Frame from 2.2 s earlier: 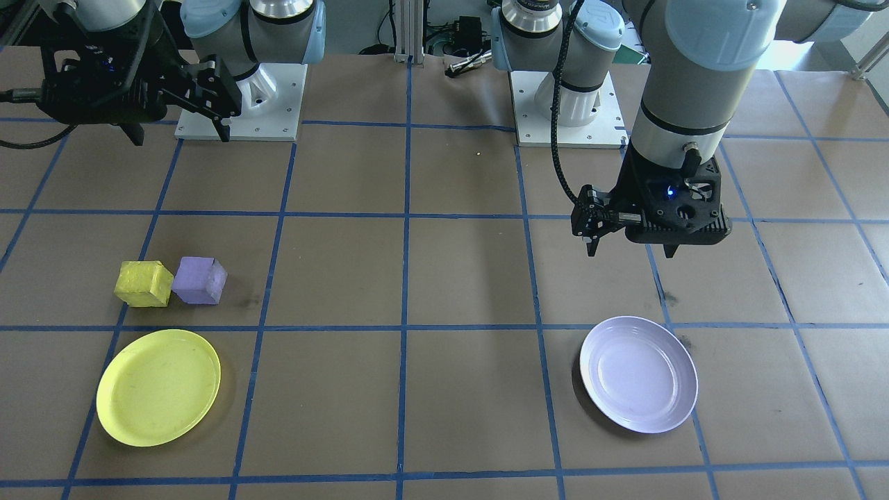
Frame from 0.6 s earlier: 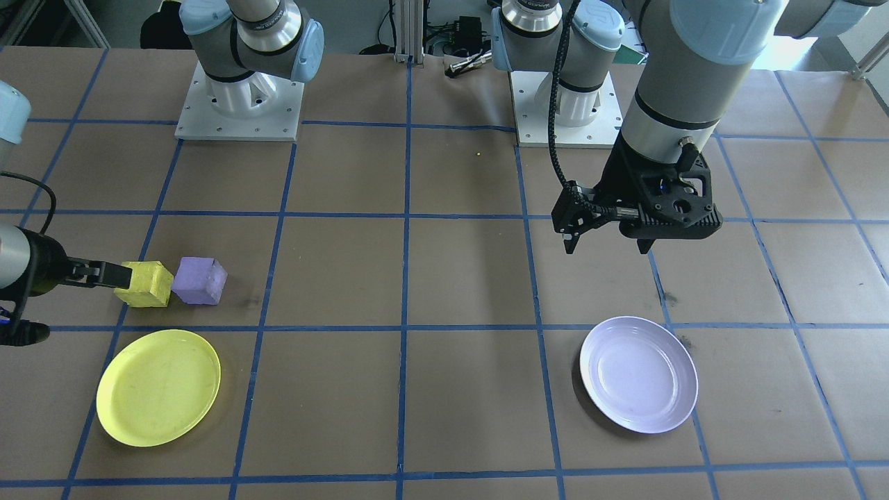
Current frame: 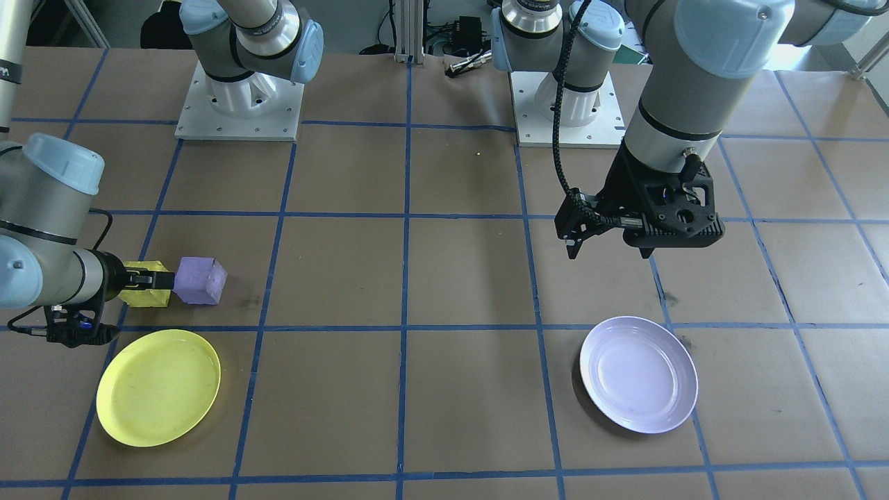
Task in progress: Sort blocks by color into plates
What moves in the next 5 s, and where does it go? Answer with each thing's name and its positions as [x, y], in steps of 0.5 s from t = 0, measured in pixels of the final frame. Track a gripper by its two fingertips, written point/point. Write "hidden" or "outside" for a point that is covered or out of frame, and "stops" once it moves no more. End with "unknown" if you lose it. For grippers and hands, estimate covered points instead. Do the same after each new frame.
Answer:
yellow block: [143, 283] [136, 304] [128, 324] [121, 344] [129, 360] [137, 376] [142, 386] stops
purple block: [200, 281] [200, 281] [200, 281] [200, 281] [200, 281] [200, 281] [200, 281] [200, 281] [200, 281] [209, 276] [271, 272]
left gripper: [172, 281]/[156, 290] [163, 298]/[147, 311] [154, 316]/[139, 331] [146, 333]/[130, 351] [159, 327]/[128, 364] [172, 322]/[126, 377] [187, 313]/[136, 374] [208, 297]/[170, 337] [228, 281]/[203, 301] [238, 269]/[221, 282] [296, 266]/[274, 277]

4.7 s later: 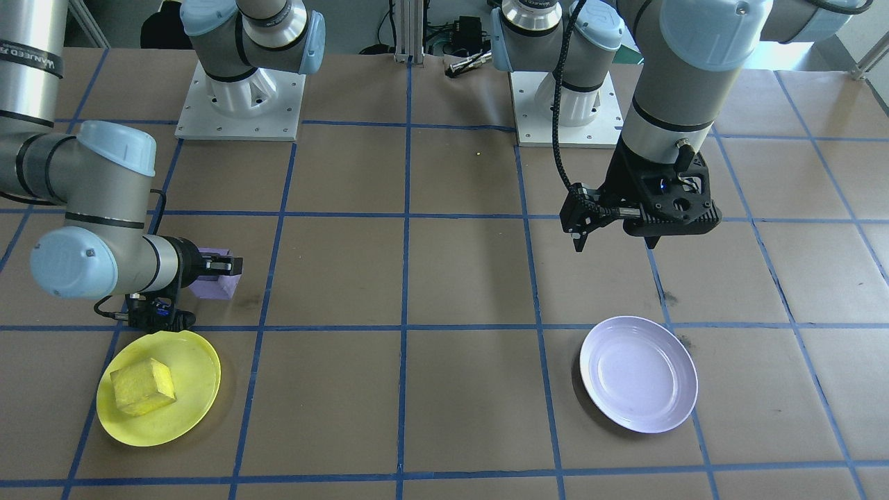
purple block: [214, 274] [301, 271] [387, 268] [449, 268] [449, 271] [450, 275] [450, 276] [450, 276] [450, 278] [450, 281] [466, 285]
left gripper: [240, 265]/[224, 279] [325, 266]/[300, 276] [410, 267]/[377, 273] [452, 264]/[410, 266] [391, 248]/[339, 252] [330, 233]/[268, 237] [287, 212]/[219, 211] [255, 187]/[184, 179] [235, 170]/[163, 158] stops
right gripper: [579, 251]/[651, 249] [591, 254]/[663, 253] [603, 258]/[675, 257] [600, 259]/[671, 259] [563, 257]/[630, 257] [526, 255]/[588, 255] [489, 262]/[544, 263] [452, 274]/[498, 278] [429, 283]/[469, 289] [430, 285]/[468, 291] [446, 287]/[484, 294]

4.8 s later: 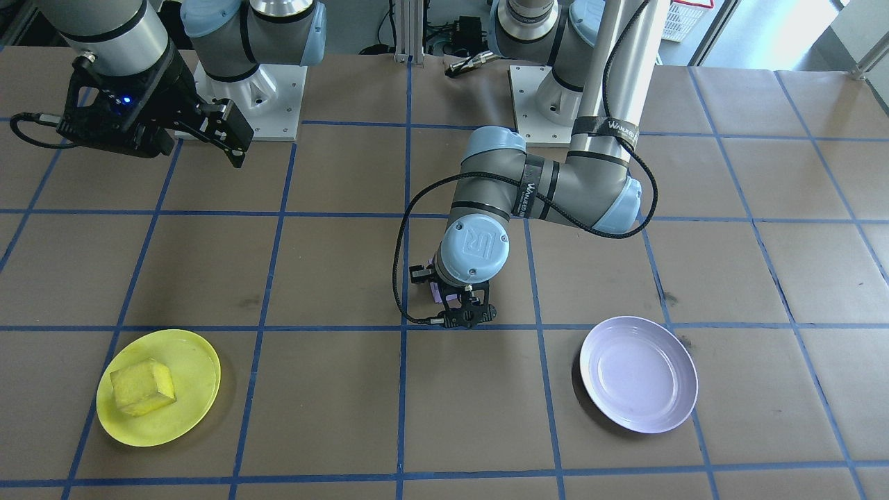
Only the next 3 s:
purple block: [450, 283] [489, 288] [534, 299] [598, 326] [661, 352] [653, 369] [629, 383]
right gripper: [431, 286]/[467, 293] [467, 288]/[508, 296] [511, 295]/[554, 308] [575, 316]/[612, 340] [640, 338]/[670, 372] [648, 335]/[689, 375] [644, 326]/[700, 373]

